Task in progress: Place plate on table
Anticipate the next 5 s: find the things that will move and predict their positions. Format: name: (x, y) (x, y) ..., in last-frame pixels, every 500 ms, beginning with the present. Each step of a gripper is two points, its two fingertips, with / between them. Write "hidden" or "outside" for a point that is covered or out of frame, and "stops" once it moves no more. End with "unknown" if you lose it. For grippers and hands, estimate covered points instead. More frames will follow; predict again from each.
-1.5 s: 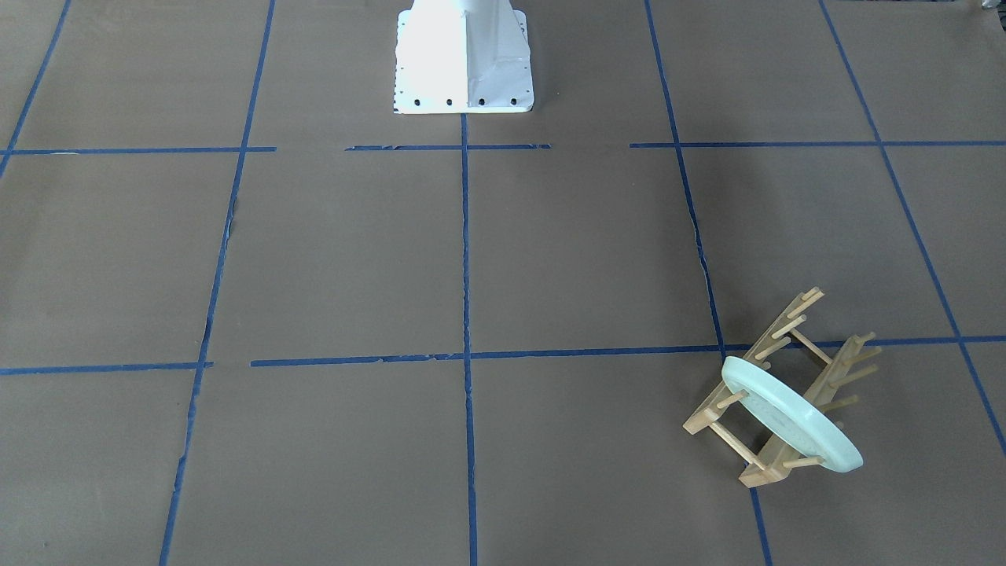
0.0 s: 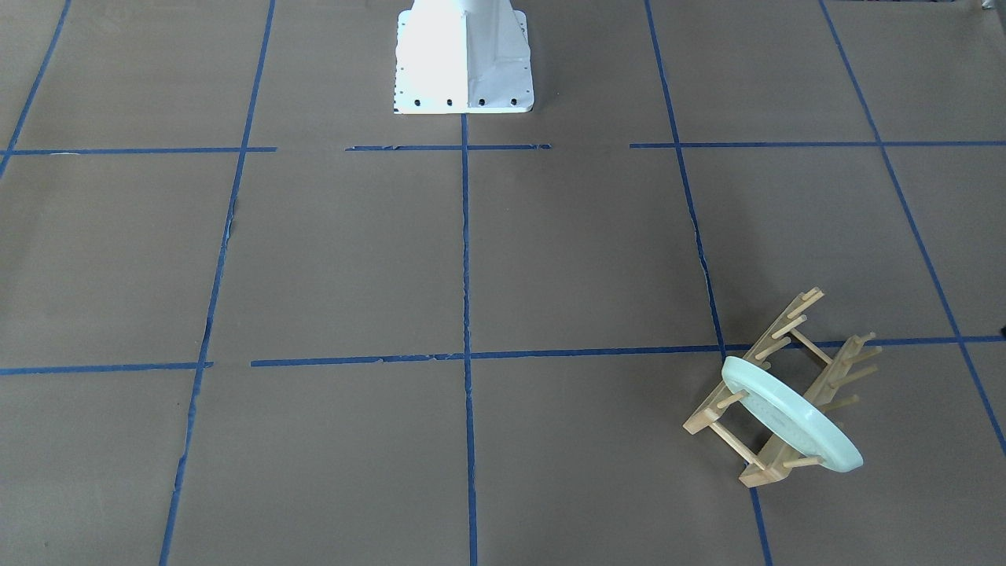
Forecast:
light green plate: (792, 414) (792, 414) (792, 414) (792, 414) (808, 412) (797, 371) (720, 320) (612, 274) (584, 255) stops
robot's left gripper: outside (923, 376)/(895, 379) (839, 402)/(841, 425) (802, 414)/(806, 438) (828, 431)/(829, 432) (838, 390)/(838, 391) (674, 338)/(673, 339) (542, 294)/(540, 295) (537, 270)/(536, 270) (567, 247)/(532, 262) (683, 273)/(616, 278)

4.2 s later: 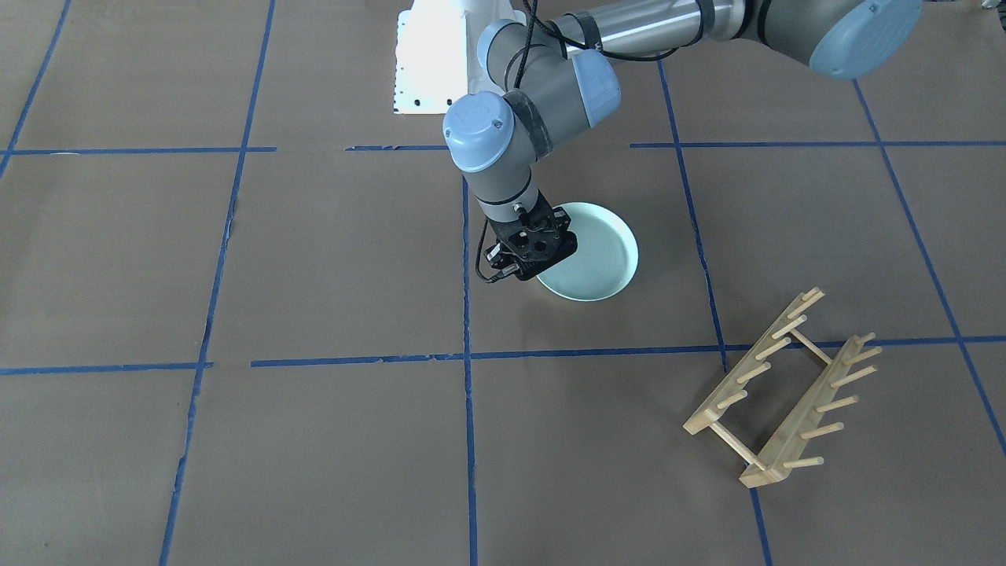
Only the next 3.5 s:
robot's left gripper: (542, 267)/(537, 270) (590, 241)/(537, 257) (765, 292)/(693, 289) outside/(1004, 285) outside outside outside outside

